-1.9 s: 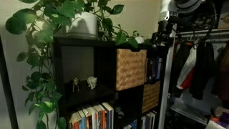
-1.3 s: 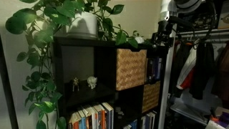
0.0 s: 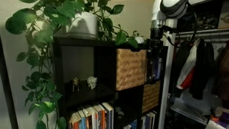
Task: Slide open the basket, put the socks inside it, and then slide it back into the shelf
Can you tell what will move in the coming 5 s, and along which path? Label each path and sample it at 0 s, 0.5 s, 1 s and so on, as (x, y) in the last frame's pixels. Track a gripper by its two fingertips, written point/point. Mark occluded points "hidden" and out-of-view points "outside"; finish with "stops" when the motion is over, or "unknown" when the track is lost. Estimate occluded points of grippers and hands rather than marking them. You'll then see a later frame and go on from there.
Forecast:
gripper: (157, 56)/(150, 56) (150, 53)/(146, 54) (142, 53)/(140, 55) (140, 51)/(137, 54) (136, 50)/(134, 54) (134, 52)/(132, 57) (134, 54)/(132, 58) (137, 54)/(136, 58) (141, 55)/(141, 57) (142, 52)/(142, 55) (143, 45)/(142, 46)

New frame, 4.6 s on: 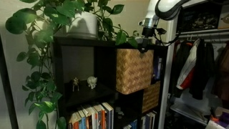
white socks: (139, 40) (139, 40) (139, 40) (139, 40) (139, 41) (141, 41) (142, 42) (143, 43) (143, 46) hidden hidden
gripper: (142, 51)/(142, 53) (144, 43)/(142, 45) (145, 38)/(141, 40) (141, 38)/(137, 41) (140, 37)/(137, 41) (139, 41)/(137, 44) (141, 41)/(140, 43) (144, 42)/(143, 43) (143, 48)/(142, 49) (142, 48)/(140, 50) (144, 40)/(141, 43)

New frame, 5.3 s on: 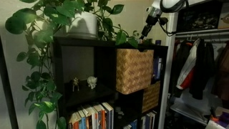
black and white socks: (136, 41) (136, 41) (136, 41) (136, 41) (136, 41) (136, 41) (138, 42) (142, 43) (144, 44) hidden hidden
gripper: (145, 36)/(142, 39) (144, 37)/(140, 39) (141, 39)/(136, 41) (137, 41)/(133, 43) (135, 42)/(132, 43) (135, 42)/(134, 43) (140, 40)/(140, 40) (146, 40)/(145, 41) (147, 46)/(147, 46) (147, 47)/(145, 48) (147, 41)/(144, 43)

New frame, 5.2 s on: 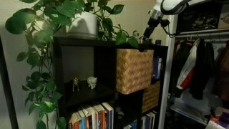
striped socks with orange trim: (140, 41) (140, 41) (140, 41) (140, 41) (140, 41) (140, 41) (140, 41) (142, 41) (144, 42) (145, 46) (143, 48)
gripper: (148, 38)/(144, 40) (147, 36)/(142, 39) (143, 37)/(139, 40) (141, 40)/(136, 43) (140, 41)/(136, 44) (138, 42)/(136, 43) (140, 41)/(139, 42) (143, 40)/(142, 41) (145, 42)/(144, 42) (145, 47)/(144, 47) (145, 50)/(144, 52)

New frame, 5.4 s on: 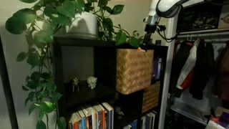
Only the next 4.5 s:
gripper: (146, 46)/(144, 48) (145, 43)/(143, 44) (146, 48)/(145, 48) (146, 53)/(145, 53) (145, 57)/(145, 57) (143, 57)/(143, 57) (140, 57)/(140, 57) (137, 57)/(137, 57) (141, 59)/(138, 59) (150, 56)/(144, 56)

